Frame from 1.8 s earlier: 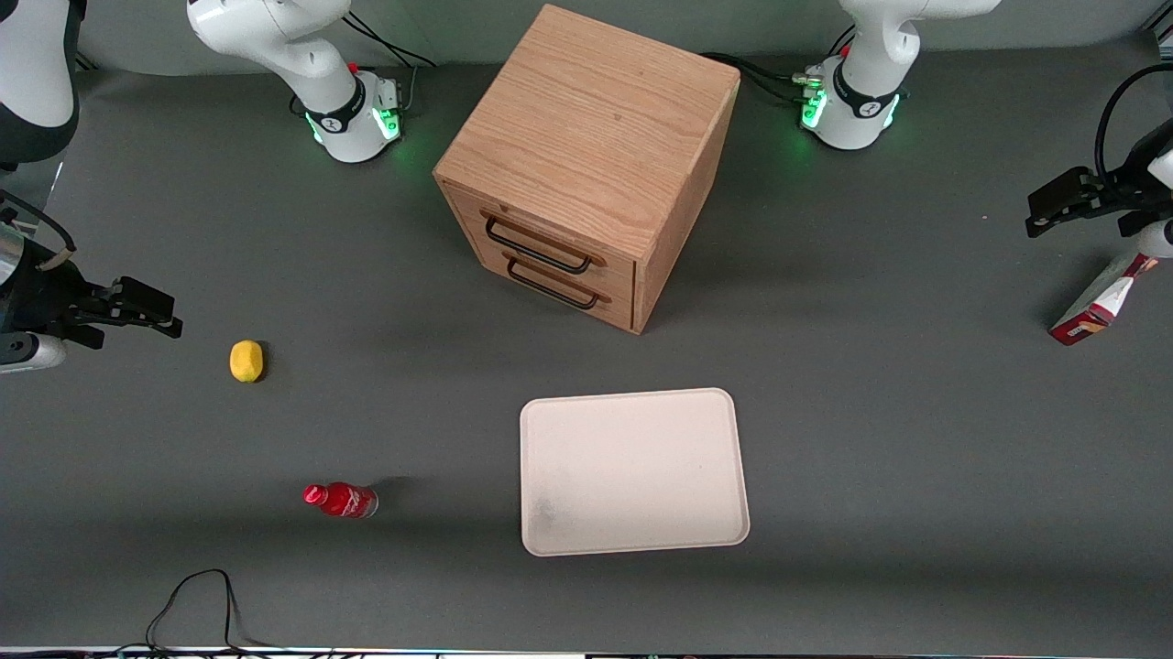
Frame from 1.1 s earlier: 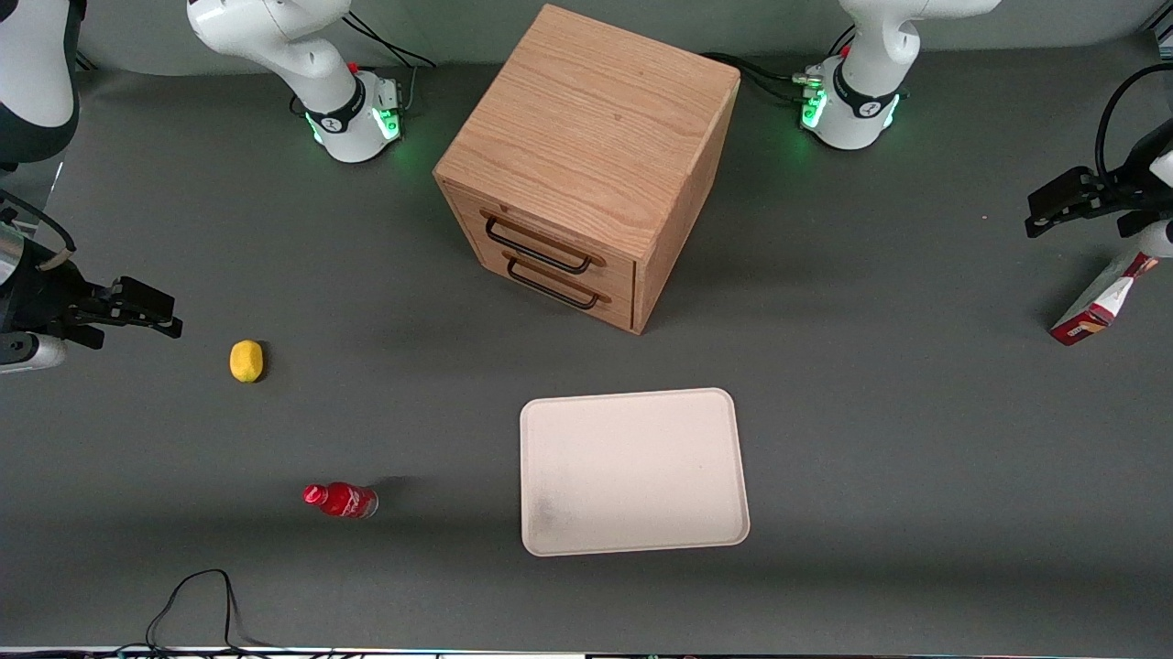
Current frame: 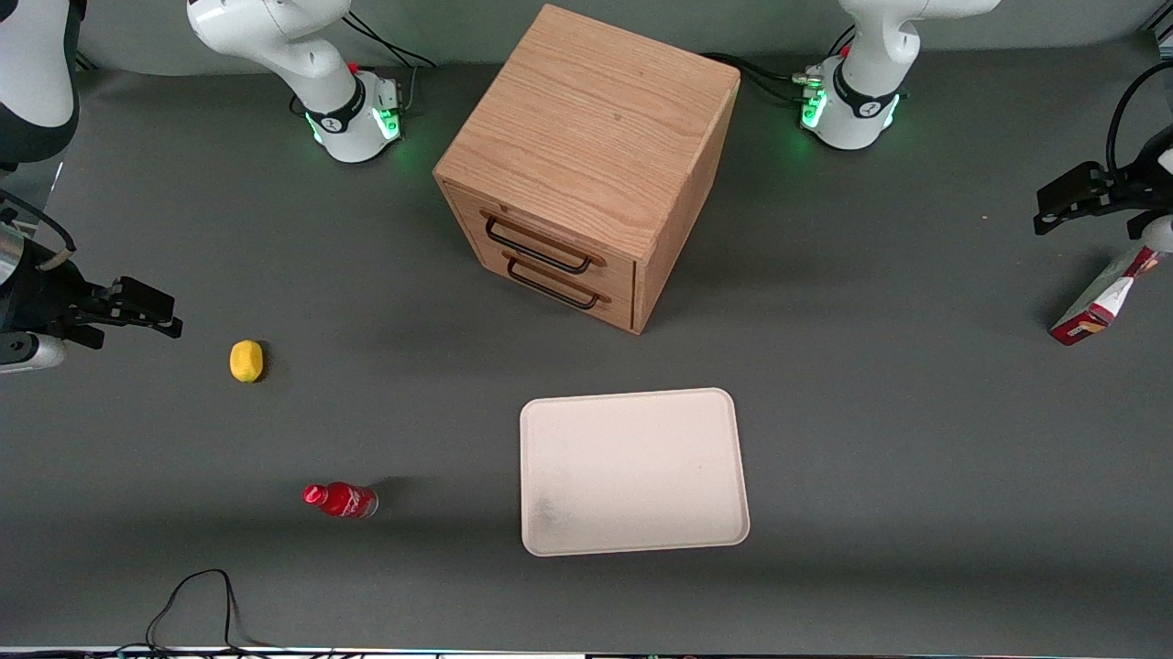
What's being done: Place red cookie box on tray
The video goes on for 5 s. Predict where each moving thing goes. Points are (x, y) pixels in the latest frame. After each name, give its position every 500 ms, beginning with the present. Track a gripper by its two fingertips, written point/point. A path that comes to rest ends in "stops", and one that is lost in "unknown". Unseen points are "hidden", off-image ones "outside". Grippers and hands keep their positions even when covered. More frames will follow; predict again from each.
gripper: (1039, 229)/(1126, 232) (1101, 223)/outside outside outside outside outside outside (1157, 226)/outside (1120, 247)/(1167, 281) (1108, 258)/(1154, 291) (1107, 271)/(1134, 292)

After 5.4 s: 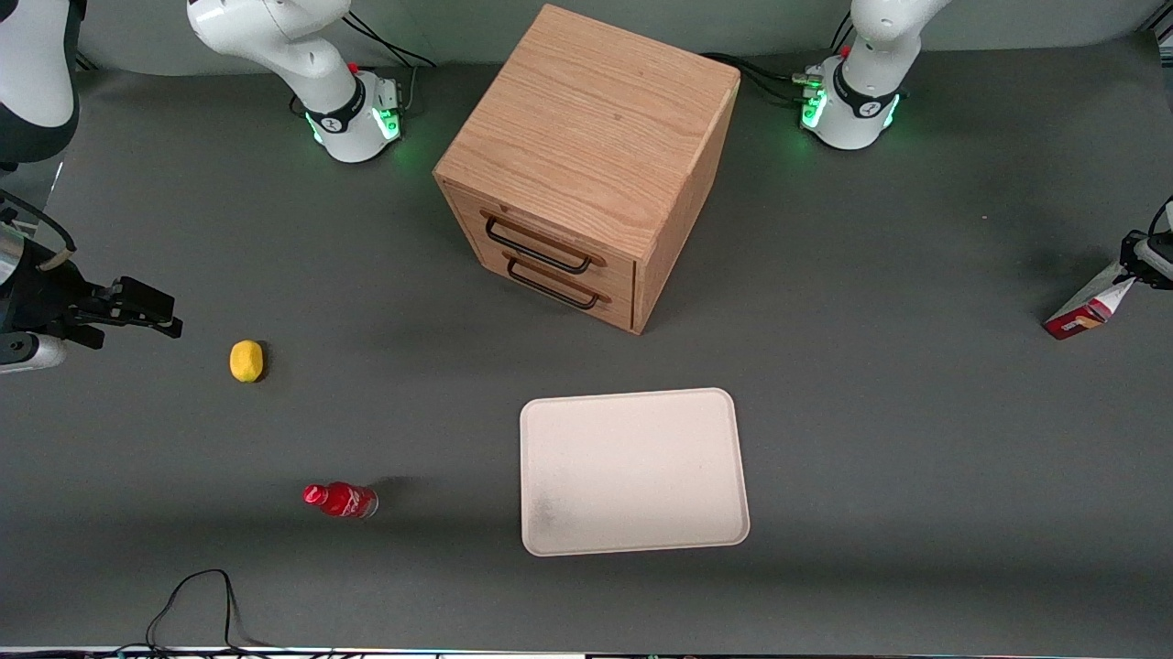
red cookie box: (1103, 293) (1143, 287) hidden hidden hidden (1136, 275) (964, 281) (823, 279) (760, 316) (742, 366) (732, 410)
gripper: (1120, 282)/(1122, 284) (1154, 278)/(1156, 279) outside outside outside (1157, 270)/(1160, 271) (958, 276)/(961, 276) (817, 271)/(819, 271) (752, 309)/(755, 309) (738, 351)/(741, 351) (729, 409)/(731, 409)

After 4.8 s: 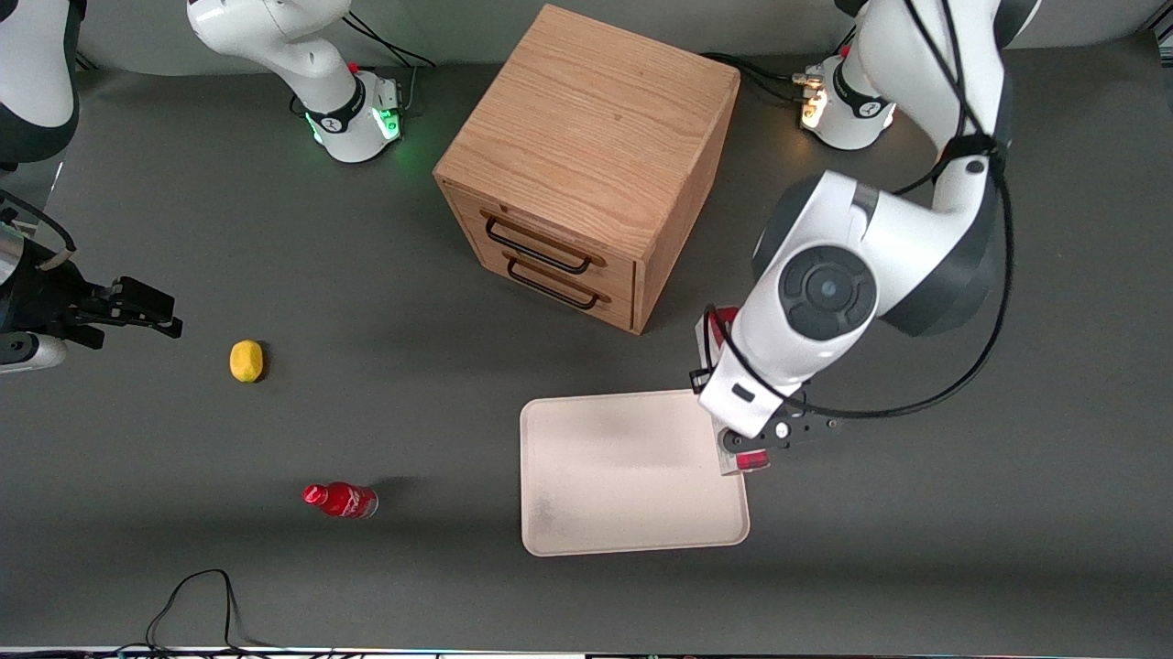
red cookie box: (733, 392) (731, 429) (722, 442) (720, 450) stops
gripper: (730, 388)/(732, 387) (730, 426)/(732, 425) (720, 438)/(722, 437) (716, 448)/(718, 447) (711, 451)/(728, 448) (701, 441)/(756, 432) (744, 355)/(814, 346) (813, 263)/(896, 253) (985, 259)/(1071, 255) (1083, 209)/outside (1050, 230)/(1138, 229)

